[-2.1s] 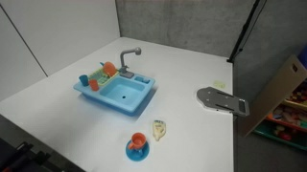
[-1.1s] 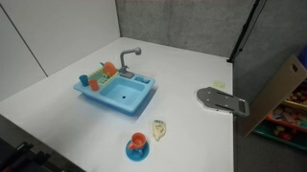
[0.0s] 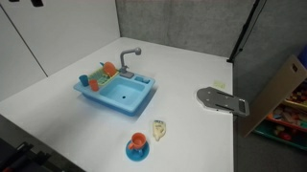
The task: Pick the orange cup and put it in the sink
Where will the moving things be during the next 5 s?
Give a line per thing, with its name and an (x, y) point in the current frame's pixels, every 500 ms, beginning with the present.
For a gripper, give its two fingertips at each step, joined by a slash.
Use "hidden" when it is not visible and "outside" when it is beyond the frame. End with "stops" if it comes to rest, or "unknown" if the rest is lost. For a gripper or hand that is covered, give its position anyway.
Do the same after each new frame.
gripper: (37, 7)/(15, 3) (57, 17)/(39, 13) (73, 27)/(56, 22) (83, 39)/(68, 35) (87, 47)/(73, 42) (87, 51)/(72, 45) (93, 58)/(76, 52) (97, 65)/(81, 59) (101, 75)/(86, 70) (105, 82)/(90, 77) (106, 83)/(91, 79)

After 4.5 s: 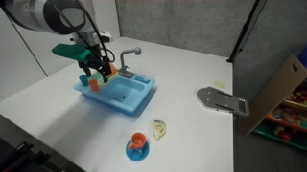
small orange cup: (94, 85) (94, 85) (94, 85) (94, 85) (94, 85) (95, 85) (97, 84) (99, 81) (102, 71) (107, 73) (112, 75)
gripper: (105, 82)/(90, 78) (106, 83)/(91, 79) (105, 83)/(91, 80) (107, 85)/(93, 81) (107, 85)/(93, 82) (107, 86)/(95, 83) (103, 86)/(100, 85) (102, 81)/(101, 81) (104, 70)/(103, 70) (111, 70)/(110, 70) (119, 75)/(119, 74)

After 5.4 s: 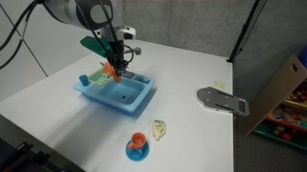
small orange cup: (117, 77) (120, 82) (124, 87) (125, 91) (126, 93) stops
gripper: (119, 76)/(118, 76) (122, 81)/(121, 80) (126, 87)/(125, 87) (128, 90)/(127, 90) (128, 92)/(127, 91) (132, 92)/(124, 87) (134, 87)/(124, 80) (134, 80)/(122, 73) (131, 75)/(118, 70) (125, 75)/(112, 69) (118, 66)/(104, 60)

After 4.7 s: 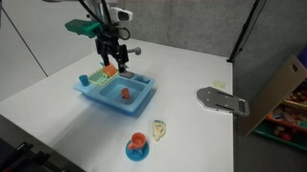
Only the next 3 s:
gripper: (122, 73)/(108, 67) (114, 59)/(100, 53) (112, 56)/(97, 50) (110, 55)/(94, 50) (104, 42)/(86, 37) (91, 30)/(70, 25) (77, 12)/(53, 9)

